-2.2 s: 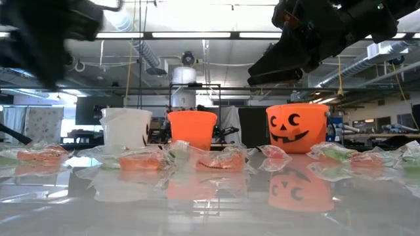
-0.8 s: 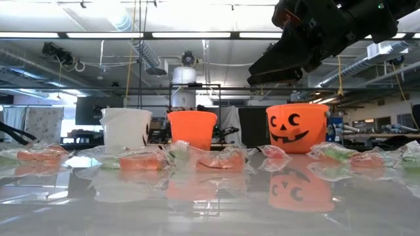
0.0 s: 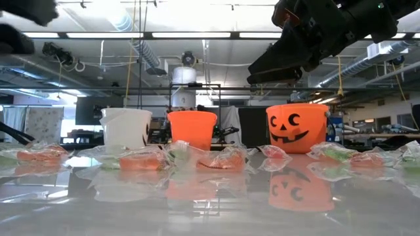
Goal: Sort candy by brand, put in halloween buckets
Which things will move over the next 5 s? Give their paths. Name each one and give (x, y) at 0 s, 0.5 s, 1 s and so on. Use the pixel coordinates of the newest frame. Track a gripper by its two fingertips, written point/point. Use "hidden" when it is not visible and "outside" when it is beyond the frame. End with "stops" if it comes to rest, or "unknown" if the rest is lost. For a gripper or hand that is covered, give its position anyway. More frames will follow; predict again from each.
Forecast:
blue wrapped candy: hidden hidden hidden hidden hidden hidden hidden (96, 96) (134, 96) (182, 97) hidden
robot's left gripper: outside outside outside outside outside outside outside (86, 96)/(85, 96) (165, 82)/(165, 82) (195, 79)/(196, 79) (192, 88)/(198, 87)
robot's right gripper: (250, 73)/(249, 82) (252, 72)/(250, 82) (251, 72)/(249, 82) (251, 71)/(249, 81) (251, 71)/(249, 81) (250, 71)/(249, 81) (250, 71)/(249, 81) (251, 71)/(249, 81) (254, 77)/(252, 86) (249, 100)/(250, 107) (242, 76)/(245, 84)

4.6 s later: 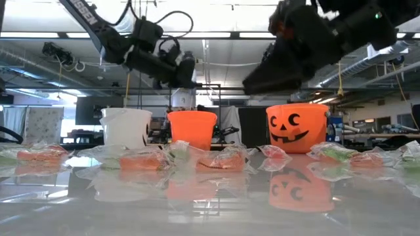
pale candy in clear wrapper: hidden hidden hidden hidden hidden hidden hidden hidden hidden (89, 120) (157, 114)
robot's left gripper: (195, 85)/(195, 85) (194, 83)/(200, 81) (190, 73)/(195, 71) (159, 79)/(163, 76) (90, 99)/(92, 94) outside outside outside outside (59, 122)/(59, 122) (158, 122)/(158, 122)
robot's right gripper: (245, 87)/(246, 95) (241, 76)/(245, 85) (242, 69)/(245, 79) (243, 63)/(245, 74) (245, 60)/(246, 72) (244, 61)/(245, 71) (244, 61)/(245, 71) (243, 59)/(244, 70) (243, 57)/(244, 69) (241, 50)/(242, 63) (249, 66)/(248, 76)

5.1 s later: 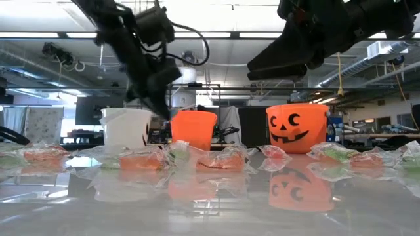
pale candy in clear wrapper: (174, 113) (186, 103) hidden hidden hidden hidden hidden hidden hidden hidden hidden
robot's left gripper: (169, 119)/(169, 119) (187, 99)/(187, 99) (181, 100)/(182, 100) (189, 103)/(194, 100) (187, 92)/(190, 90) (137, 90)/(136, 87) (109, 102)/(107, 101) (102, 110)/(99, 107) (96, 117)/(94, 115) (76, 131)/(73, 130) outside
robot's right gripper: (249, 69)/(249, 78) (254, 85)/(254, 92) (263, 97)/(266, 101) (261, 97)/(265, 103) (259, 99)/(263, 104) (248, 72)/(250, 80) (232, 63)/(236, 70) (239, 76)/(242, 83) (240, 76)/(243, 85) (242, 66)/(245, 79) (245, 55)/(246, 70)

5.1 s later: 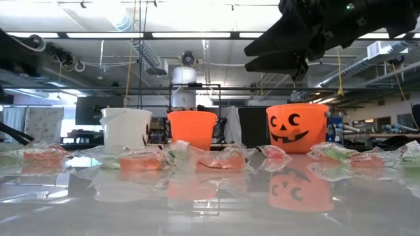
orange wrapped candy: (47, 151) (47, 151) (47, 151) (47, 151) (47, 151) (47, 151) (47, 151) (47, 151) (47, 152) (54, 152) (104, 142)
robot's left gripper: outside outside (22, 118)/(25, 122) (68, 128)/(73, 129) (106, 125)/(112, 125) (60, 153)/(69, 156) (61, 154)/(70, 157) (111, 140)/(118, 139) (85, 131)/(92, 134) (38, 157)/(43, 160) (119, 142)/(119, 141)
robot's right gripper: (246, 55)/(247, 69) (246, 55)/(246, 69) (248, 55)/(248, 69) (250, 60)/(250, 73) (252, 63)/(251, 75) (253, 64)/(252, 76) (253, 64)/(252, 76) (255, 65)/(253, 78) (263, 81)/(262, 92) (272, 77)/(268, 88) (268, 70)/(265, 82)

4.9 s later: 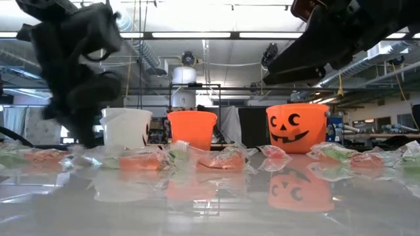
orange wrapped candy: (85, 153) (177, 99) (200, 74) (208, 72) (201, 82) (190, 88) (186, 92) (143, 94) hidden hidden hidden
robot's left gripper: (93, 151)/(93, 151) (177, 83)/(177, 83) (201, 59)/(201, 59) (203, 50)/(203, 49) (199, 68)/(199, 68) (197, 67)/(197, 67) (183, 82)/(183, 82) (145, 72)/(145, 72) (124, 98)/(128, 97) (129, 84)/(134, 83) (45, 129)/(48, 130)
robot's right gripper: (270, 72)/(266, 84) (261, 64)/(259, 78) (233, 47)/(233, 59) (223, 48)/(220, 56) (211, 70)/(209, 72) (199, 91)/(196, 91) (208, 103)/(208, 103) (212, 110)/(213, 111) (212, 110)/(212, 110) (210, 104)/(210, 105) (205, 90)/(204, 92)

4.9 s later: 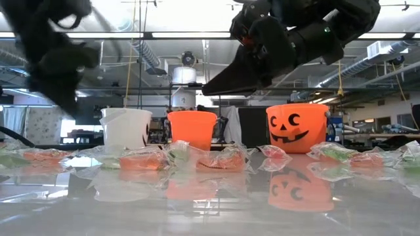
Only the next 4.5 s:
green wrapped candy: (11, 153) (11, 153) (11, 153) (17, 151) (45, 143) (86, 121) (127, 94) hidden hidden hidden
robot's left gripper: (76, 119)/(79, 118) (28, 144)/(32, 148) (38, 131)/(36, 137) (19, 147)/(17, 153) (35, 152)/(35, 152) (107, 113)/(107, 113) (134, 91)/(135, 91) (125, 103)/(130, 105) (136, 84)/(140, 84) (104, 71)/(110, 69)

